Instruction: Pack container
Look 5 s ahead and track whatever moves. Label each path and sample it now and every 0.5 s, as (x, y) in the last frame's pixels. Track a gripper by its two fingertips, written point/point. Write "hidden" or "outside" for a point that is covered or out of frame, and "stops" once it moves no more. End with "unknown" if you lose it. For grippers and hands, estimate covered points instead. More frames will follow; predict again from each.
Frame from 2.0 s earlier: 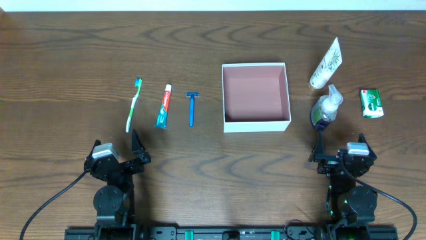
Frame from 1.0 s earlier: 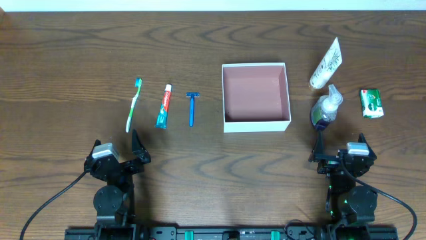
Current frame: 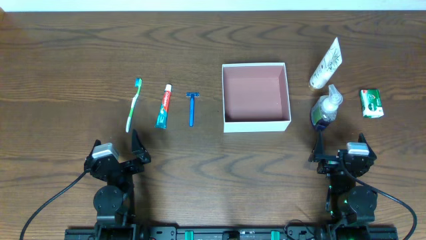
robot's left gripper: (99, 142)/(133, 132) (99, 142)/(133, 132) (99, 142)/(133, 132) (104, 128)/(141, 126) (137, 92)/(170, 100) (172, 86)/(200, 97) (176, 89)/(202, 96) (174, 94)/(201, 97) (185, 97)/(213, 101) (177, 99)/(206, 99) (180, 105)/(207, 105)

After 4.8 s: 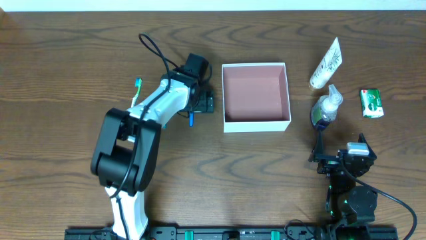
blue razor: (192, 108) (192, 108) (192, 108) (196, 90) hidden hidden hidden hidden hidden hidden hidden
robot's left gripper: (179, 105)/(207, 105) (180, 105)/(207, 105) (191, 106)/(195, 106) (195, 93)/(196, 93) (231, 38)/(232, 38) (248, 69)/(249, 69) (241, 82)/(242, 82) (238, 89)/(239, 89) (235, 89)/(239, 90) (235, 90)/(240, 90) (237, 77)/(250, 79)

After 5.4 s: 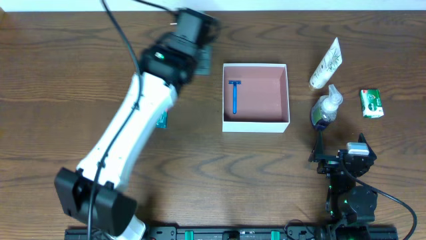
red and teal toothpaste tube: (164, 107) (164, 107) (164, 107) (164, 107) (164, 107) (167, 98) (201, 87) (247, 85) (243, 87) (241, 91) (240, 95)
robot's left gripper: (180, 52)/(198, 53) (137, 74)/(152, 76) (159, 92)/(173, 95) (161, 99)/(175, 102) (164, 100)/(171, 101) (167, 100)/(168, 100) (193, 55)/(194, 55) (253, 74)/(254, 74) (237, 78)/(238, 78) (238, 82)/(238, 82) (237, 86)/(238, 86)

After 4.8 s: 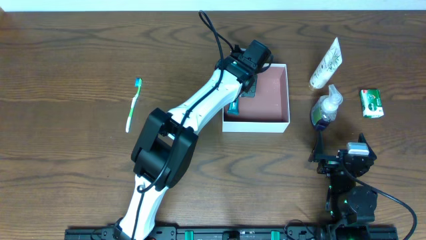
red and teal toothpaste tube: (240, 94) (241, 97) (249, 103) (253, 104) (256, 105) stops
robot's left gripper: (237, 84)/(238, 84) (236, 87)/(238, 87) (235, 86)/(239, 87) (236, 80)/(241, 81) (140, 49)/(153, 50) (125, 86)/(136, 86) (128, 95)/(139, 95) (126, 99)/(137, 98) (129, 101)/(140, 101) (131, 106)/(141, 106) (134, 105)/(137, 105)

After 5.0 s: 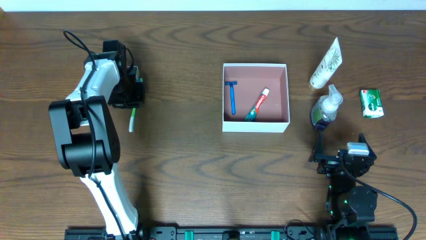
green and white toothbrush: (136, 105) (152, 75) (185, 66) (246, 87) (248, 84) (249, 82) (250, 73) (242, 80) (240, 81) (238, 85) (238, 85)
robot's left gripper: (134, 105)/(137, 105) (135, 98)/(136, 98) (213, 62)/(213, 62) (243, 90)/(244, 91) (246, 83)/(248, 84) (246, 82)/(249, 83) (243, 73)/(245, 74) (237, 82)/(239, 83) (232, 90)/(235, 91) (235, 77)/(246, 80) (237, 77)/(249, 82)

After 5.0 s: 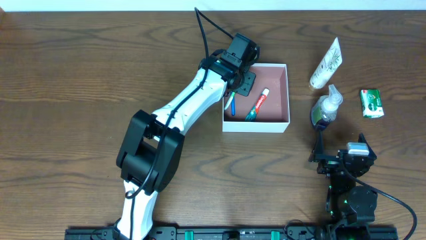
robot's left gripper: (237, 77)/(249, 82) (235, 78)/(247, 83) (235, 78)/(247, 83) (235, 78)/(247, 84) (237, 80)/(243, 82) (240, 81)/(241, 81) (239, 81)/(241, 82) (236, 77)/(246, 82) (237, 77)/(247, 81) (242, 76)/(253, 80) (241, 75)/(251, 80)

